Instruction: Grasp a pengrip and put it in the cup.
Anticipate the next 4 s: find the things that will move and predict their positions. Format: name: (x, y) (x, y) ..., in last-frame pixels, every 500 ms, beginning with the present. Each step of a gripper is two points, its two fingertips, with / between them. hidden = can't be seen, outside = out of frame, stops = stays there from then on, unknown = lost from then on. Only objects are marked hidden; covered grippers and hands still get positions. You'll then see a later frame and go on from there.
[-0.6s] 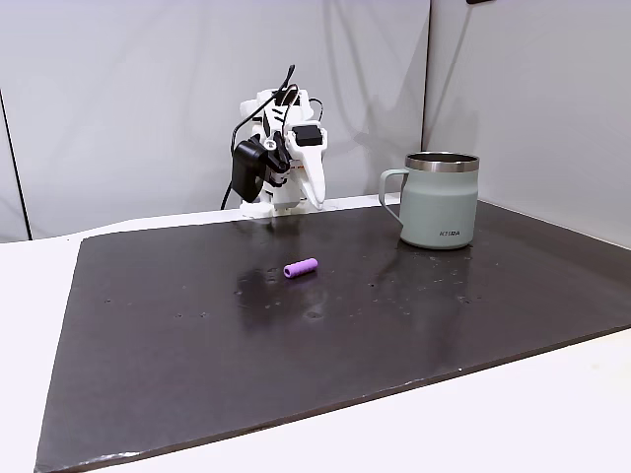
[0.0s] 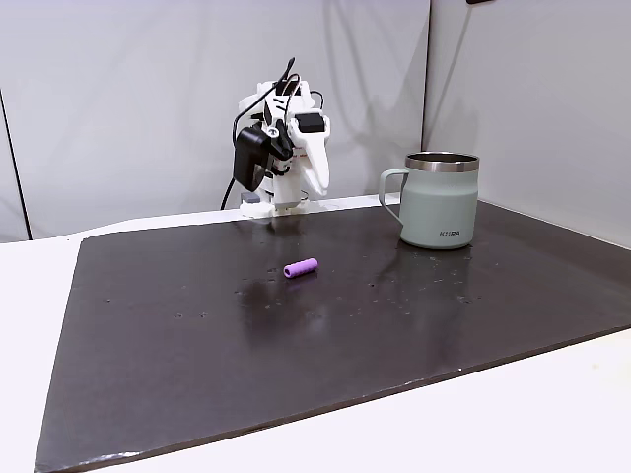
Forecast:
purple pen grip: (301, 268) (301, 268) (301, 268) (301, 268) (299, 268) (312, 239) (350, 167) (389, 138) (431, 135)
white robot gripper: (324, 194)/(320, 193) (318, 209)/(309, 208) (311, 224)/(298, 222) (305, 251)/(289, 246) (298, 276)/(287, 268) (309, 245)/(302, 238) (349, 171)/(341, 166) (391, 141)/(382, 136) (435, 139)/(425, 134)

